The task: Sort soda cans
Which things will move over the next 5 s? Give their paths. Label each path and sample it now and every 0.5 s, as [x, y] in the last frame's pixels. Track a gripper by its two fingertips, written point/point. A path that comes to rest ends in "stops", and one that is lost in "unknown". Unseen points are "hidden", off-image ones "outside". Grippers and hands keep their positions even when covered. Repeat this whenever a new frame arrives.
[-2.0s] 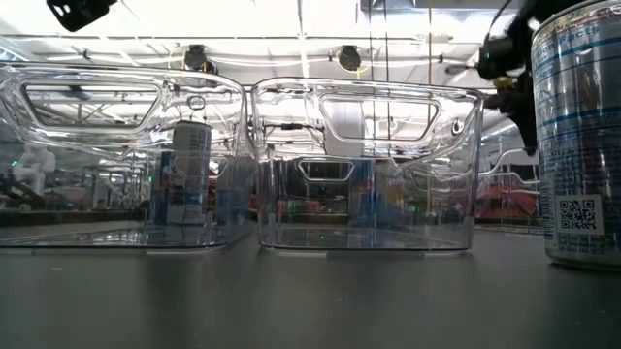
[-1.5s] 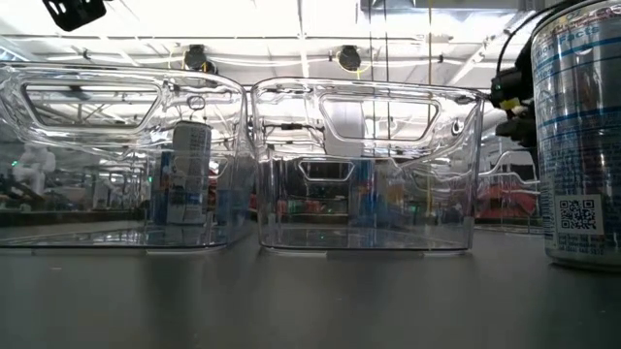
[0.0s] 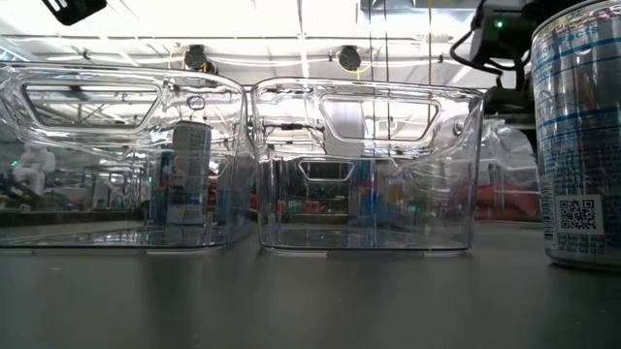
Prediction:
robot's left gripper: outside outside [84, 10]/outside [85, 10]/outside [105, 10]/outside [164, 44]/[167, 31] [214, 46]/[228, 26] outside outside outside [219, 36]/[247, 7]
robot's right gripper: [544, 178]/[544, 178] [561, 184]/[562, 184] [560, 184]/[560, 184] [555, 183]/[562, 185] [517, 126]/[530, 131] [486, 94]/[496, 101] [483, 97]/[491, 103] [478, 94]/[487, 101] stops

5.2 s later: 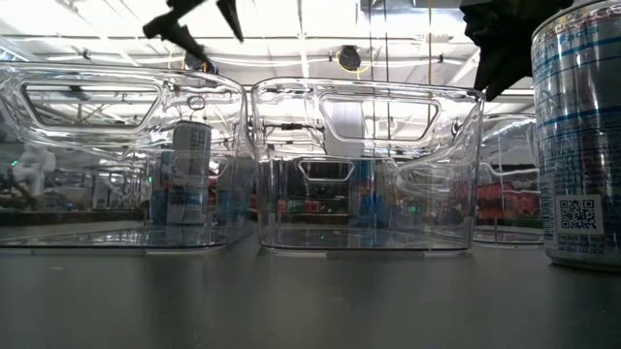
white slim soda can: [189, 173] [189, 173] [189, 173] [189, 173] [189, 173] [188, 150] [186, 123] [184, 95] [169, 112] [152, 142] [143, 159]
robot's left gripper: [210, 61]/[243, 40] [189, 104]/[225, 97] [181, 119]/[217, 115] [178, 129]/[214, 126] [176, 138]/[211, 138] [180, 140]/[206, 140] [172, 113]/[197, 109] [152, 75]/[178, 65] [173, 42]/[193, 14] [125, 92]/[151, 82] [129, 128]/[161, 126]
robot's right gripper: [475, 94]/[483, 101] [471, 93]/[479, 100] [470, 92]/[478, 99] [469, 91]/[477, 99] [469, 91]/[477, 99] [469, 91]/[477, 99] [469, 91]/[477, 98] [468, 91]/[476, 98] [461, 87]/[469, 94] [456, 83]/[464, 91] [450, 78]/[458, 87]

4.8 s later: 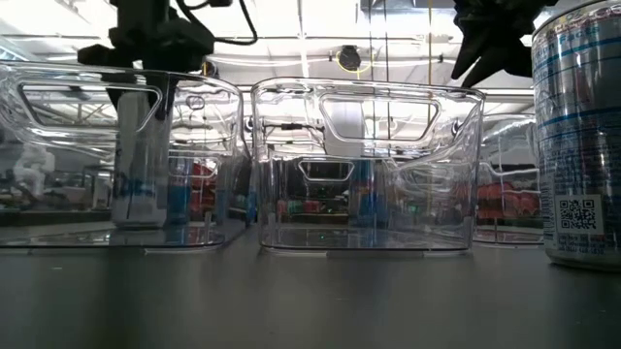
robot's left gripper: [129, 123]/[158, 120] [129, 130]/[163, 127] [129, 130]/[164, 127] [131, 130]/[163, 127] [133, 130]/[164, 128] [136, 130]/[168, 128] [136, 130]/[168, 128] [137, 130]/[168, 128] [135, 130]/[162, 127] [145, 132]/[169, 124] [133, 128]/[155, 126]

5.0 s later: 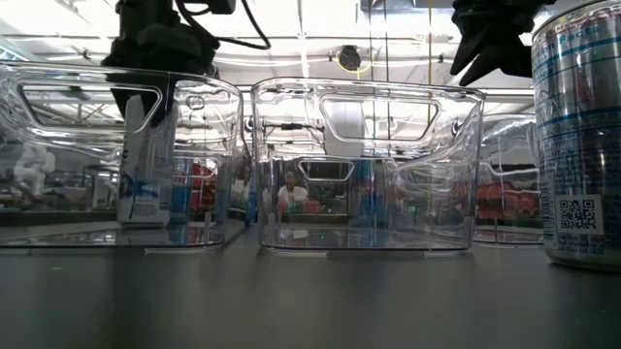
robot's left gripper: [133, 128]/[155, 126] [150, 80]/[184, 65] [167, 34]/outside outside outside outside outside [183, 3]/outside outside [166, 7]/outside [165, 8]/outside
robot's right gripper: [451, 76]/[458, 85] [451, 76]/[458, 85] [451, 76]/[458, 85] [437, 65]/[445, 76] outside/[367, 9] [396, 24]/[397, 25] [477, 80]/[478, 80] [338, 82]/[338, 82] [279, 81]/[279, 81] [245, 116]/[247, 118] [250, 156]/[250, 156]

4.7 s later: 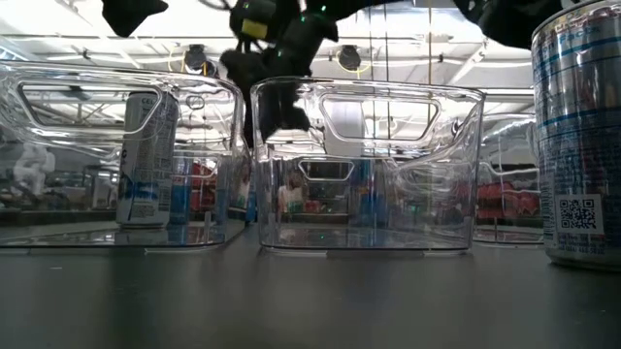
clear plastic bin: [118, 159] [110, 158] stops
robot's right gripper: [245, 144]/[245, 145] [250, 155]/[250, 155] [262, 144]/[262, 144] [331, 152]/[331, 152] [354, 163]/[354, 163] [360, 159]/[360, 159] [363, 108]/[363, 108] [461, 55]/[461, 55] [558, 34]/[558, 34] [551, 39]/[551, 39] [549, 40]/[553, 43]

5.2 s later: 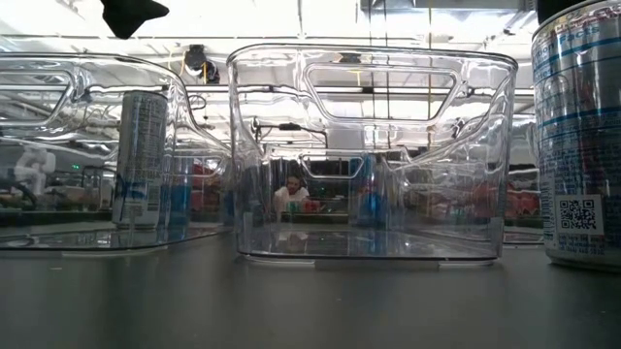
white slim soda can: hidden hidden hidden hidden hidden hidden [456, 19] [345, 31] [246, 78] [221, 134] [210, 156]
robot's right gripper: [545, 37]/[558, 46] [541, 22]/[575, 51] [578, 18]/outside outside outside outside outside outside [242, 31]/[268, 61] [217, 97]/[246, 118] [200, 95]/[236, 121]

